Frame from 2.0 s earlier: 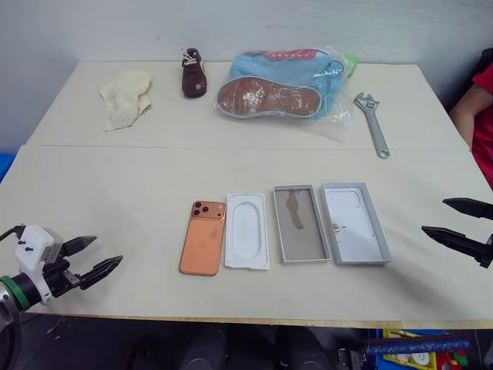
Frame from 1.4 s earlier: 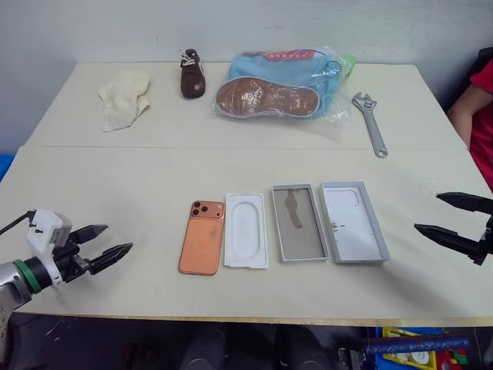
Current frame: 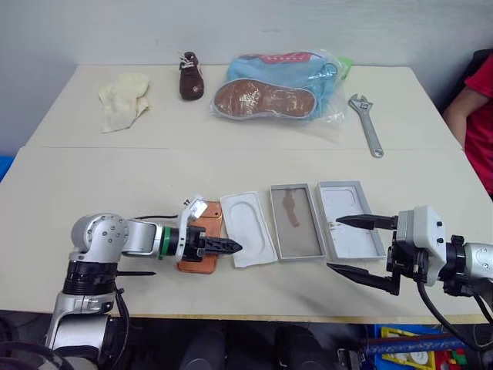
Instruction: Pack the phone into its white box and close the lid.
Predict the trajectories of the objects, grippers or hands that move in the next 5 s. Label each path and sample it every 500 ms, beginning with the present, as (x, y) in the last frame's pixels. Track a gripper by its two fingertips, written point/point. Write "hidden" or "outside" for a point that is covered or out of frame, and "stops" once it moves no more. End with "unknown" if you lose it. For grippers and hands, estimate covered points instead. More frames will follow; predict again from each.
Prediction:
white insert tray: (248, 230) (242, 224) (236, 217) (237, 202) (240, 198) (258, 208) (278, 217) (294, 220) (297, 224) stops
white box lid with phone picture: (350, 220) (348, 220) (347, 220) (349, 220) (348, 220) (357, 223) (369, 227) (372, 229) stops
left gripper: (242, 247)/(236, 250) (235, 245)/(229, 247) (225, 241)/(221, 242) (225, 227)/(221, 230) (226, 225)/(223, 228) (243, 235)/(240, 237) (263, 242)/(260, 243) (277, 243)/(273, 245) (284, 242)/(278, 244) (292, 234)/(278, 238) (243, 241)/(233, 234)
right gripper: (336, 220)/(327, 264) (336, 223)/(327, 267) (337, 227)/(327, 271) (320, 232)/(313, 274) (298, 244)/(295, 266) (289, 252)/(287, 262) (292, 251)/(287, 271) (329, 237)/(318, 282) (344, 230)/(328, 272) (341, 229)/(323, 270) (323, 221)/(310, 262)

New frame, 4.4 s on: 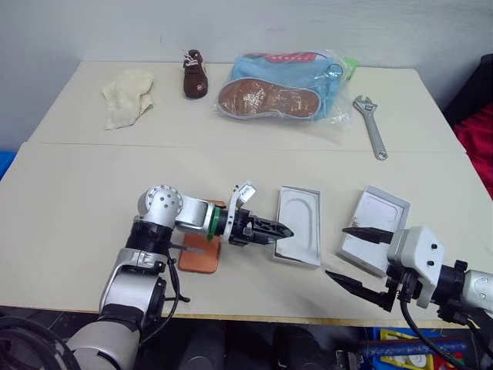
orange phone: (201, 237) (201, 237) (200, 237) (196, 237) (194, 238) (188, 238) (193, 237) (203, 236) (209, 235) (210, 236) (216, 234)
white insert tray: (297, 227) (297, 227) (295, 226) (292, 224) (296, 218) (288, 215) (290, 216) (295, 219) stops
white box base with grey interior: (297, 227) (297, 227) (295, 226) (292, 224) (296, 218) (288, 216) (290, 217) (295, 219) stops
white box lid with phone picture: (374, 230) (372, 230) (371, 229) (367, 226) (366, 225) (360, 219) (361, 220) (366, 222) (367, 224) (366, 224) (370, 226)
left gripper: (293, 234)/(280, 240) (258, 238)/(247, 235) (201, 248)/(195, 228) (218, 246)/(215, 207) (214, 248)/(212, 211) (171, 256)/(168, 238) (171, 256)/(162, 249) (196, 245)/(184, 244) (206, 240)/(194, 243) (210, 244)/(196, 245) (212, 234)/(200, 243)
right gripper: (342, 230)/(324, 271) (328, 223)/(314, 264) (305, 214)/(298, 249) (298, 211)/(296, 219) (291, 206)/(290, 210) (251, 222)/(251, 225) (234, 232)/(233, 236) (228, 237)/(227, 240) (226, 239)/(226, 242) (228, 238)/(228, 241) (234, 233)/(234, 236)

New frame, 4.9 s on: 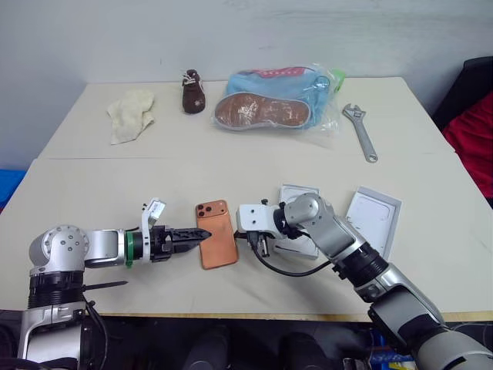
orange phone: (216, 234) (216, 233) (194, 234) (222, 224) (249, 214) (281, 208) (295, 211) (297, 213) (296, 211) stops
white insert tray: (297, 222) (297, 222) (287, 217) (290, 218) (294, 218) (298, 219) (299, 219) (297, 218) (294, 216) stops
white box base with grey interior: (297, 222) (297, 222) (287, 217) (290, 218) (294, 218) (298, 219) (299, 219) (297, 218) (294, 216) stops
white box lid with phone picture: (370, 226) (370, 226) (357, 221) (361, 222) (365, 224) (368, 225) (371, 226) (368, 225) stops
left gripper: (212, 234)/(200, 244) (210, 231)/(200, 243) (221, 233)/(210, 238) (244, 229)/(234, 233) (267, 224)/(259, 228) (295, 223)/(289, 225) (314, 223)/(307, 225) (327, 226)/(310, 224) (316, 227)/(299, 221) (293, 233)/(278, 220) (230, 244)/(228, 218)
right gripper: (234, 234)/(234, 237) (235, 232)/(235, 235) (216, 241)/(216, 244) (261, 229)/(255, 246) (306, 216)/(294, 247) (342, 212)/(323, 249) (350, 214)/(327, 250) (351, 212)/(327, 247) (349, 211)/(325, 245) (344, 213)/(321, 247) (354, 214)/(330, 244)

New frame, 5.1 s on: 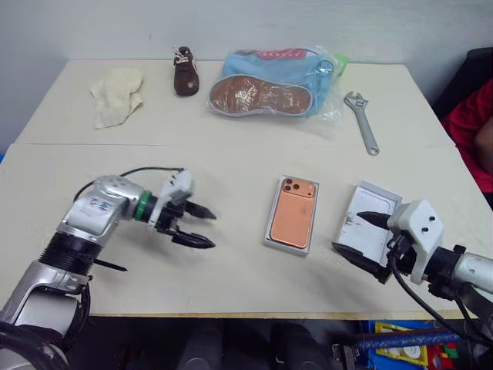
orange phone: (293, 213) (287, 211) (285, 210) (283, 209) (281, 209) (277, 209) (277, 209) (281, 208) (286, 209) (303, 213) (307, 213)
white insert tray: (292, 216) (286, 214) (284, 213) (282, 213) (279, 212) (276, 212) (277, 212) (280, 211) (282, 211) hidden hidden
white box base with grey interior: (292, 216) (286, 214) (284, 213) (282, 212) (279, 212) (276, 212) (277, 212) (280, 211) (285, 212) (302, 215) (306, 216)
white box lid with phone picture: (367, 224) (361, 220) (333, 199) (304, 177) (264, 172) (247, 186) (230, 196) (243, 196) (263, 201) (290, 213) (287, 213)
left gripper: (216, 246)/(216, 218) (232, 206)/(236, 168) (229, 210)/(232, 173) (227, 215)/(229, 178) (221, 215)/(221, 179) (213, 212)/(210, 178) (213, 207)/(209, 180) (231, 201)/(230, 198) (255, 194)/(254, 192) (279, 187)/(279, 183) (243, 207)/(243, 204)
right gripper: (357, 214)/(332, 244) (340, 214)/(333, 214) (317, 199)/(314, 200) (294, 184)/(294, 187) (255, 180)/(259, 184) (237, 186)/(241, 190) (220, 192)/(226, 196) (236, 193)/(245, 198) (259, 209)/(268, 210) (313, 239)/(326, 228) (309, 264)/(310, 261)

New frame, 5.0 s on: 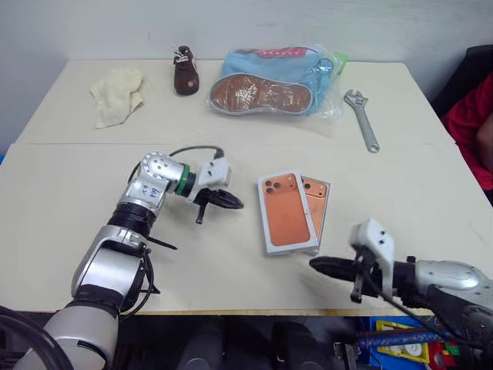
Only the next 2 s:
orange phone: (307, 213) (308, 214) (303, 212) (300, 213) (297, 214)
white box lid with phone picture: (287, 213) (297, 211) stops
left gripper: (243, 207)/(243, 204) (274, 203)/(273, 200) (269, 196)/(268, 188) (254, 193)/(252, 178) (222, 200)/(221, 173)
right gripper: (309, 264)/(310, 261) (293, 255)/(295, 252) (294, 235)/(296, 232) (296, 214)/(297, 211) (312, 210)/(316, 204)

